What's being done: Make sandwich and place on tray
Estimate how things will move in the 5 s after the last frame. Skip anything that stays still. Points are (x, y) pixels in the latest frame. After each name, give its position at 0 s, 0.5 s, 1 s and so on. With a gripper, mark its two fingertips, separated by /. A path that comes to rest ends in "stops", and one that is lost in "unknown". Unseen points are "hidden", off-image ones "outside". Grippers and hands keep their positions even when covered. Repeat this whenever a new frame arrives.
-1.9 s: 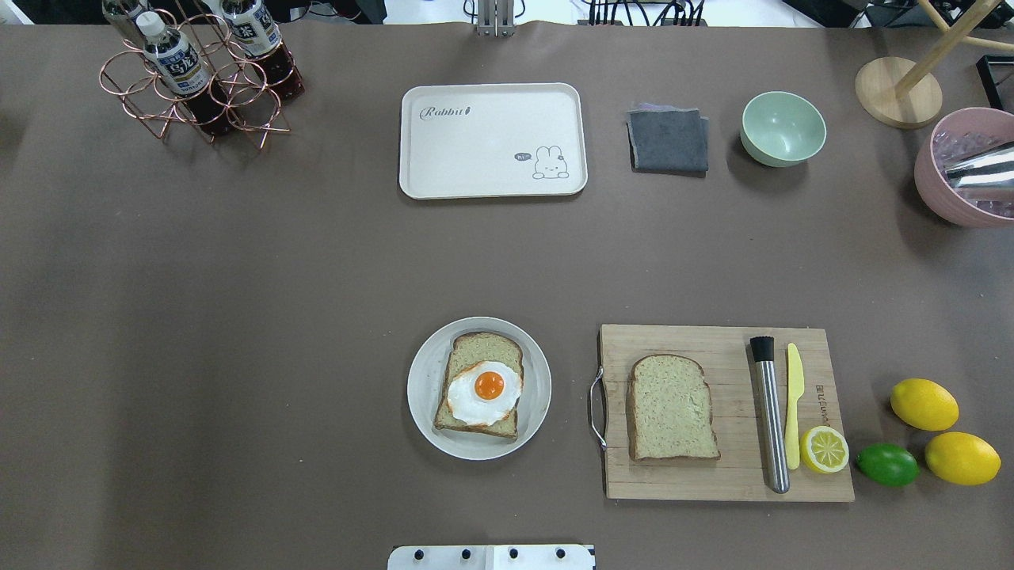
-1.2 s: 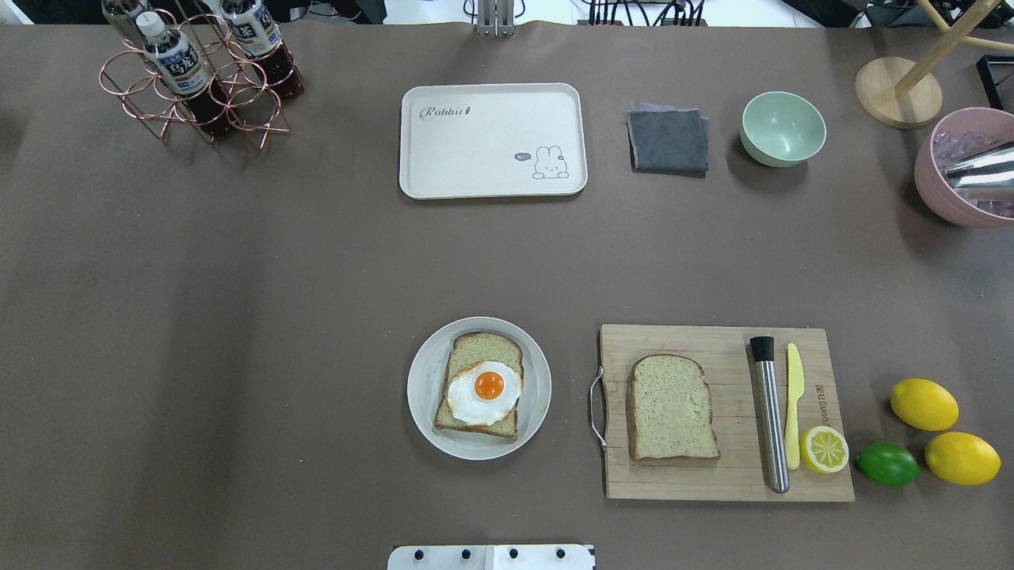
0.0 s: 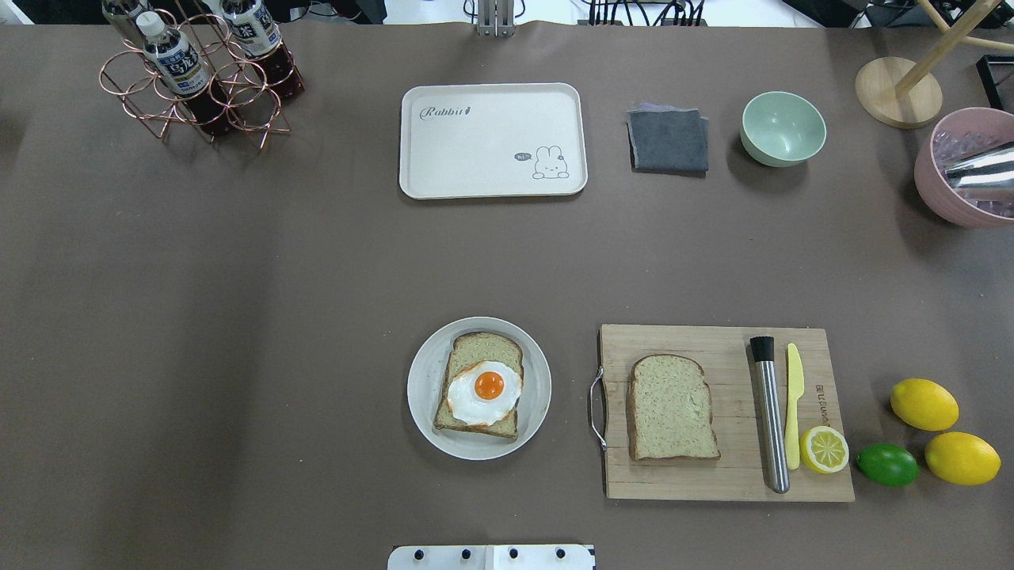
robot's left gripper: outside outside outside outside outside outside/(12, 140) (144, 184)/(200, 194) (290, 250)/(348, 248) (344, 281)/(403, 278) stops
robot's right gripper: outside outside outside outside outside (1008, 200)/outside (839, 226)/(894, 224) (726, 281)/(782, 289) (676, 345)/(729, 354) (692, 379)/(733, 386) (684, 385)/(721, 391)

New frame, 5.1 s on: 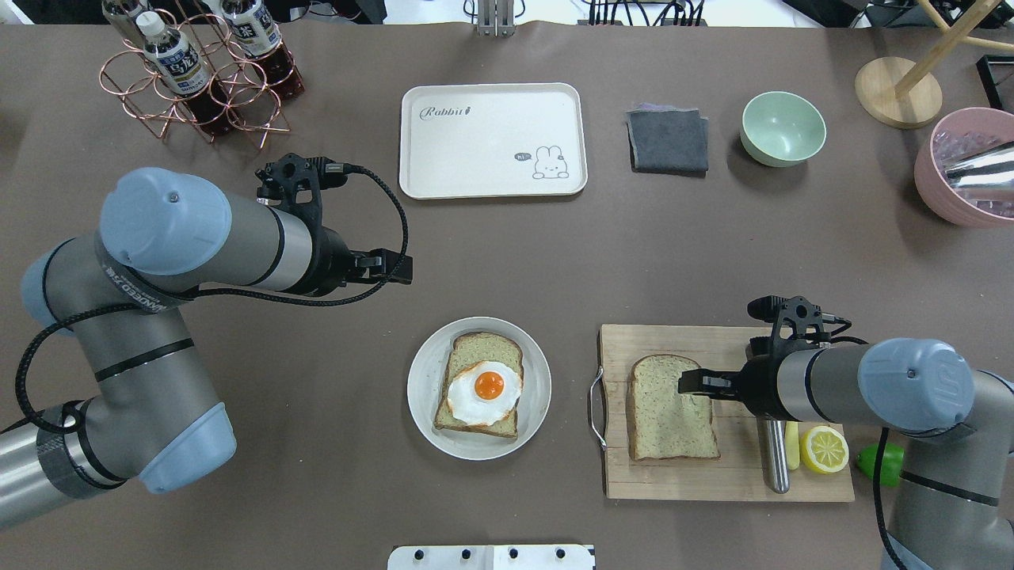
plain bread slice: (672, 407) (672, 407) (667, 406) (669, 391) (631, 365) (576, 351) (527, 365) (479, 379) stops
robot's left gripper: (347, 278)/(406, 276) (347, 278)/(405, 276) (347, 278)/(406, 276) (347, 278)/(406, 276) (346, 277)/(405, 275) (332, 279)/(391, 276) (310, 282)/(368, 279) (306, 284)/(364, 280) (309, 284)/(367, 281) stops
robot's right gripper: (682, 386)/(718, 391) (677, 384)/(711, 389) (694, 378)/(696, 378) (696, 361)/(698, 362) (685, 335)/(687, 336) (597, 322)/(599, 322) (520, 350)/(522, 351) (498, 357)/(500, 358) (501, 352)/(503, 353) (503, 351)/(519, 353) (515, 318)/(572, 329)

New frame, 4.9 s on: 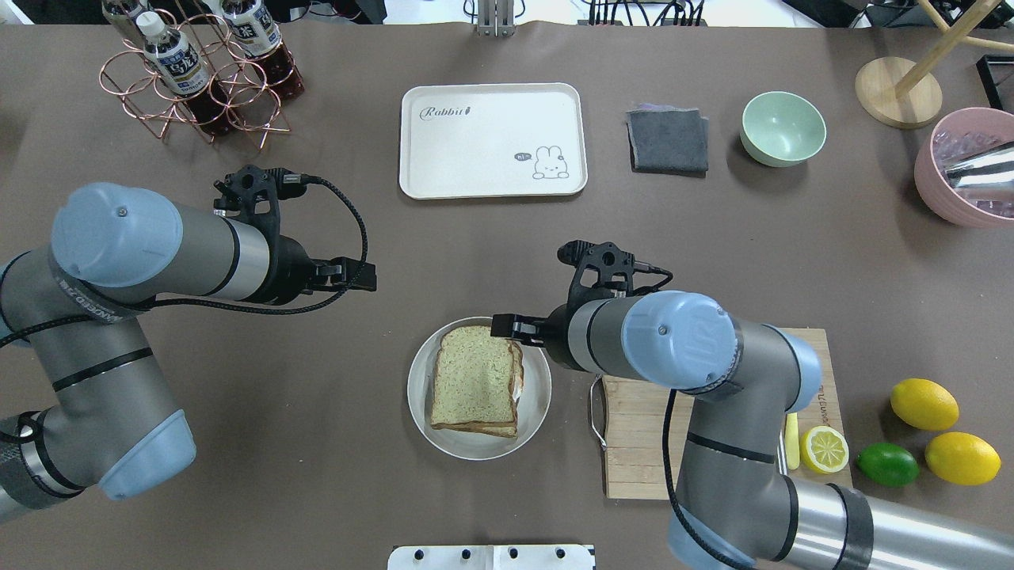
plain bread slice: (474, 378) (474, 378) (474, 378) (474, 378) (474, 378) (474, 378) (474, 378) (474, 378) (471, 385) (466, 339) (461, 258)
round white plate: (479, 388) (479, 388) (479, 388) (479, 388) (479, 388) (479, 388) (479, 388) (479, 388) (479, 393) (475, 346) (469, 267)
bread slice with egg topping: (480, 385) (480, 385) (480, 385) (480, 385) (480, 385) (480, 385) (480, 385) (480, 385) (478, 390) (474, 345) (468, 266)
fried egg: (483, 393) (483, 393) (483, 393) (483, 393) (483, 393) (483, 393) (483, 393) (483, 393) (483, 398) (479, 351) (473, 271)
robot's left gripper: (314, 286)/(372, 283) (327, 300)/(385, 299) (342, 316)/(399, 317) (354, 321)/(411, 322) (360, 340)/(416, 343) (365, 352)/(416, 355) (388, 370)/(420, 373) (394, 383)/(425, 387) (410, 386)/(412, 386) (410, 366)/(411, 366) (405, 290)/(406, 290)
robot's right gripper: (507, 327)/(560, 337) (592, 265)/(652, 272) (782, 225)/(844, 216) (1000, 239)/outside outside outside outside outside outside outside outside

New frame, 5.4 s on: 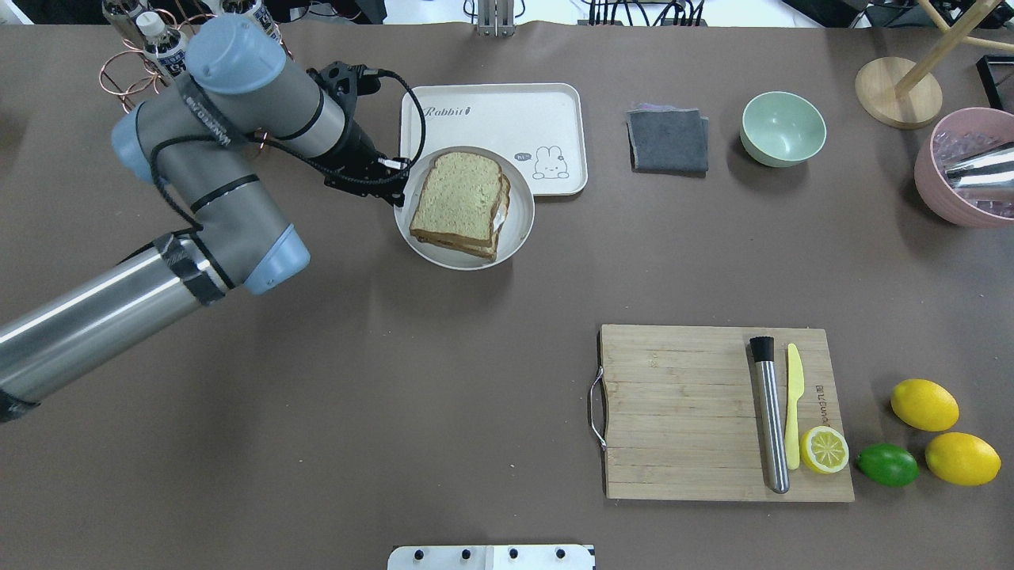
plain bread slice: (458, 198) (473, 129) (488, 117) (490, 122) stops
round white plate: (464, 207) (479, 138) (493, 125) (494, 132) stops
bread slice with egg topping: (464, 207) (477, 140) (491, 128) (495, 133) stops
fried egg: (469, 211) (481, 142) (493, 128) (496, 133) stops
robot's left gripper: (399, 206)/(401, 206) (412, 129)/(414, 129) (431, 118)/(433, 118) (431, 123)/(444, 123) (388, 113)/(439, 112) (268, 177)/(325, 176) (76, 223)/(139, 230) outside outside outside outside

